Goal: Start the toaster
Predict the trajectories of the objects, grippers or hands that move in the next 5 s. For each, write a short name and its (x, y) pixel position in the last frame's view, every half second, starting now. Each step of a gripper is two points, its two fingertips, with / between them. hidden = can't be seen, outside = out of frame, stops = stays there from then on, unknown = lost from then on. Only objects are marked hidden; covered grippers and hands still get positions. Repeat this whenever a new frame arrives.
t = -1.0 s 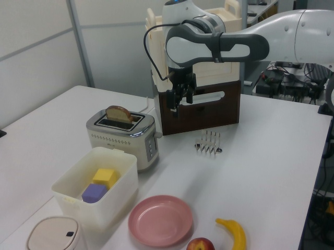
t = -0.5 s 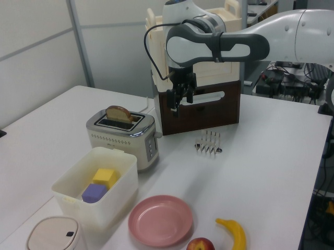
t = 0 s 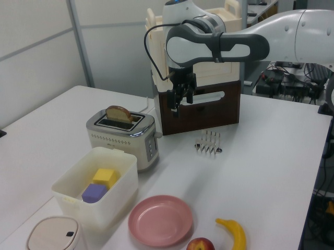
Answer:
slice of bread: (120, 117) (120, 117) (120, 117) (120, 117) (120, 117) (120, 117) (120, 117) (120, 118) (121, 124) (122, 128) (120, 120)
toaster lever: (158, 135) (158, 135) (158, 135) (158, 135) (158, 135) (158, 135) (158, 135) (158, 137) (159, 144) (159, 147) (158, 138)
gripper: (190, 103)/(177, 116) (187, 108)/(180, 115) (184, 112)/(184, 112) (184, 116)/(184, 116) (175, 115)/(175, 115) (167, 124)/(167, 125) (163, 127)/(162, 127) (163, 135)/(162, 135) (163, 142)/(163, 142) (163, 146)/(163, 147) (158, 134)/(158, 134)

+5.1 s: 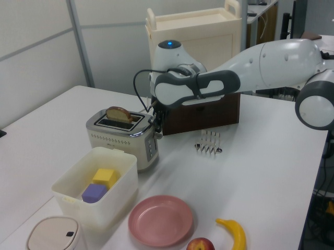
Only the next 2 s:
gripper: (158, 131)/(158, 132) (164, 120)/(163, 120) (177, 109)/(171, 115) (185, 107)/(173, 120) (185, 108)/(174, 120)

